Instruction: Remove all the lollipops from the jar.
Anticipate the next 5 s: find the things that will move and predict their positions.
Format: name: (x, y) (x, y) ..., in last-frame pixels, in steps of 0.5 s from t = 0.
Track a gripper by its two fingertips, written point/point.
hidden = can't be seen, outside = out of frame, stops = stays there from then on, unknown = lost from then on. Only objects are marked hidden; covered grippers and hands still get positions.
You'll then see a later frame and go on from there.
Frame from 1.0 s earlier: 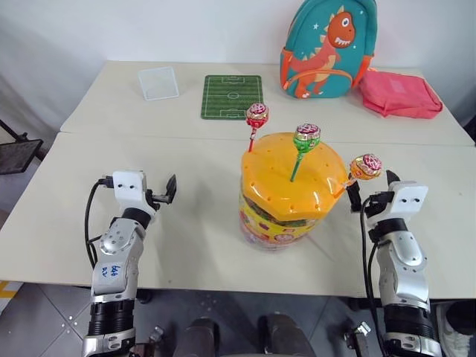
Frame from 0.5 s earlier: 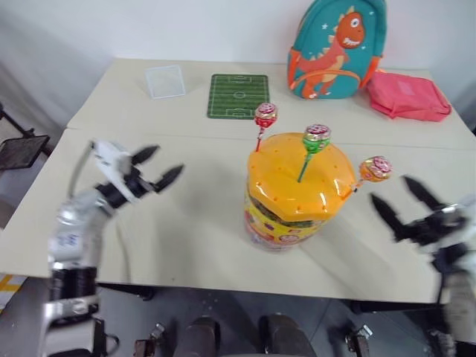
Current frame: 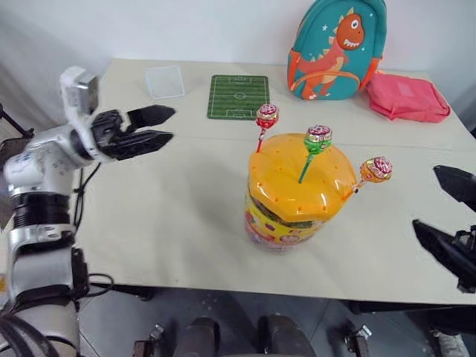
red lollipop: (266, 124) (263, 124) (241, 135) (184, 162) (128, 190) (114, 206) (118, 206) hidden (106, 212) stops
green lollipop: (315, 148) (313, 148) (313, 147) (314, 146) (314, 145) (319, 145) (323, 145) (300, 142) (310, 144) (246, 157) (163, 174)
orange lollipop: (370, 175) (369, 174) (369, 174) (369, 175) (369, 175) (373, 176) (377, 177) (356, 170) (361, 172) stops
left gripper: (176, 111)/(174, 135) (240, 109)/(240, 143) (244, 124)/(245, 150) (188, 158)/(190, 173) (132, 191)/(134, 196) (118, 181)/(120, 188) (120, 135)/(123, 151) (267, 130)/(259, 157) (315, 155)/(308, 176) (246, 169)/(245, 177) (163, 182)/(163, 186)
right gripper: (413, 220)/(434, 167) (413, 236)/(443, 185) (405, 242)/(438, 192) (392, 243)/(419, 191) (378, 243)/(400, 191) (383, 246)/(401, 195) (396, 247)/(412, 199) (406, 258)/(431, 206) (399, 255)/(430, 205) (389, 250)/(414, 201) (375, 244)/(393, 196)

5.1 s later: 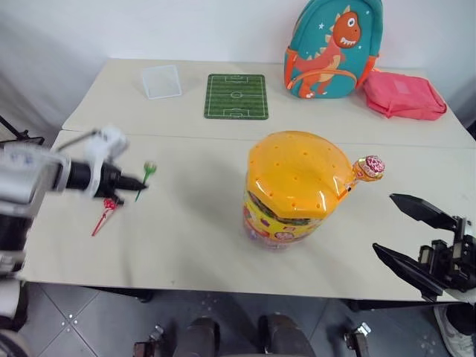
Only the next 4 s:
green lollipop: (147, 177) (132, 221) stops
orange lollipop: (364, 173) (367, 173) (364, 173) (361, 172) (359, 170) (374, 166) (439, 158) (430, 195) (409, 225)
left gripper: (147, 184)/(147, 187) (130, 228)/(132, 231) (124, 182)/(135, 201) (210, 148)/(206, 183) (225, 155)/(219, 192) (231, 161)/(225, 199) (231, 168)/(225, 206) (232, 179)/(227, 215) (220, 186)/(219, 219)
right gripper: (373, 243)/(389, 196) (364, 239)/(376, 193) (362, 234)/(373, 196) (361, 216)/(376, 175) (342, 202)/(352, 177) (347, 185)/(351, 176) (426, 178)/(426, 172) (432, 206)/(445, 198) (427, 225)/(463, 206)

